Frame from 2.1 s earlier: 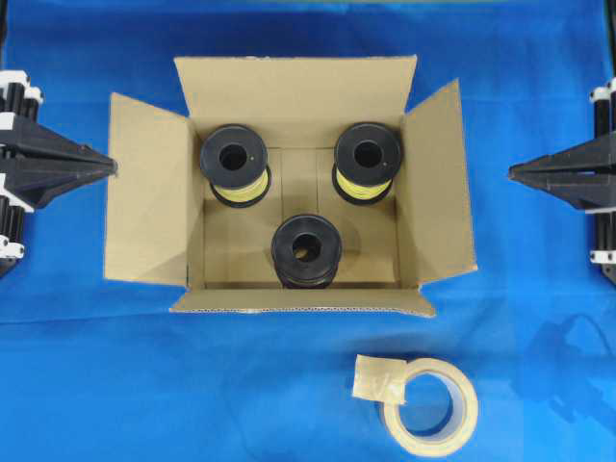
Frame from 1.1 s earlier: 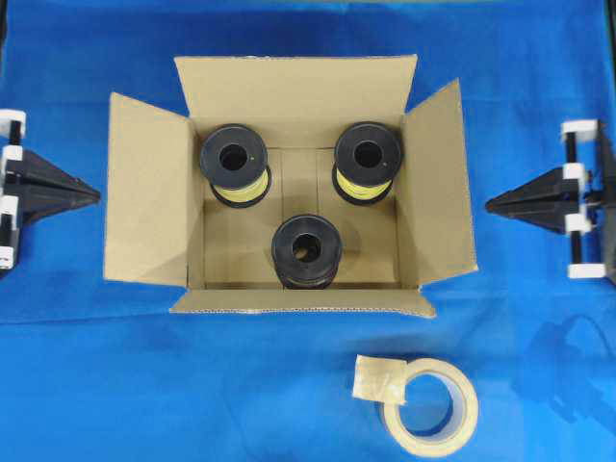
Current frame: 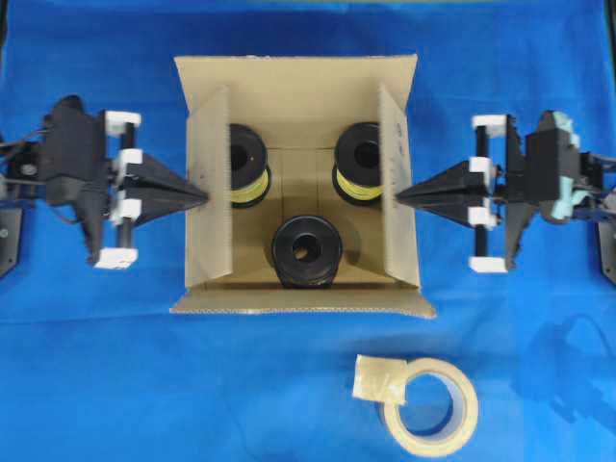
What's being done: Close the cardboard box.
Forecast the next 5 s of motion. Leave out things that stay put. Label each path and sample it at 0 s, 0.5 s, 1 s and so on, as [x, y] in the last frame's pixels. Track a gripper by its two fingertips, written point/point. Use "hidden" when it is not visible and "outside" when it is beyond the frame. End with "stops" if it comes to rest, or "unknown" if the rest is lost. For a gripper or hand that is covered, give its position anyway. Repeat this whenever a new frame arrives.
cardboard box: [300, 187] [300, 187] [300, 187] [300, 183] [300, 174] [300, 170] [300, 170] [300, 170] [300, 170] [300, 168] [299, 166]
robot's left gripper: [201, 197]/[201, 201] [254, 187]/[254, 191] [265, 194]/[265, 198] [318, 167]/[318, 171] [335, 112]/[336, 116] stops
robot's right gripper: [404, 202]/[405, 194] [358, 194]/[359, 187] [351, 201]/[352, 194] [350, 200]/[351, 194] [350, 201]/[351, 194] [350, 200]/[351, 193] [350, 201]/[351, 194] [379, 255]/[378, 246] [430, 384]/[426, 375] [416, 360]/[413, 351] [399, 243]/[399, 235]

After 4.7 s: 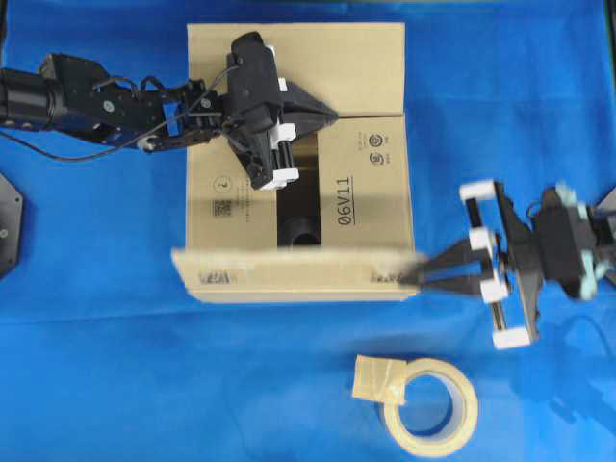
cardboard box: [299, 166] [299, 166] [299, 166] [299, 166] [299, 166] [299, 166] [299, 167] [299, 185] [300, 200] [300, 208] [300, 208]
robot's left gripper: [335, 112]/[336, 115] [335, 112]/[336, 116] [335, 109]/[335, 113] [327, 46]/[328, 50] outside outside/[283, 2] [277, 10]/[278, 14] [275, 48]/[276, 52] [266, 141]/[266, 145] [246, 183]/[247, 187] [242, 189]/[243, 193]
robot's right gripper: [407, 294]/[406, 285] [393, 237]/[393, 230] [391, 238]/[391, 231] [390, 237]/[390, 230] [389, 237]/[389, 229] [389, 236]/[389, 229] [388, 234]/[388, 227] [387, 229]/[388, 222] [387, 224]/[388, 217] [387, 221]/[387, 214] [386, 201]/[387, 194]

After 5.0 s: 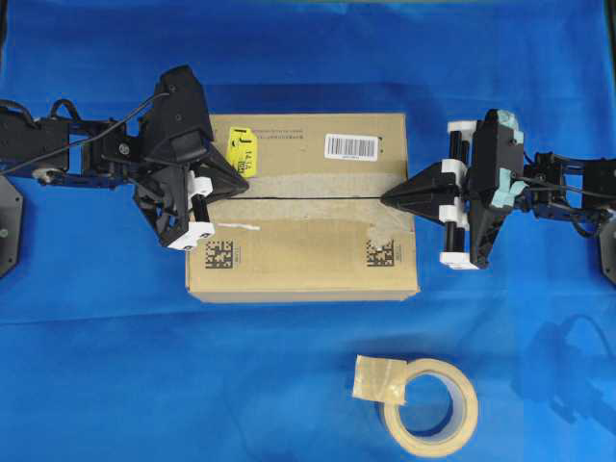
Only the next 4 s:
robot's left gripper: [242, 189]/[243, 193] [242, 194]/[243, 197] [221, 198]/[221, 201] [223, 200]/[224, 204] stops

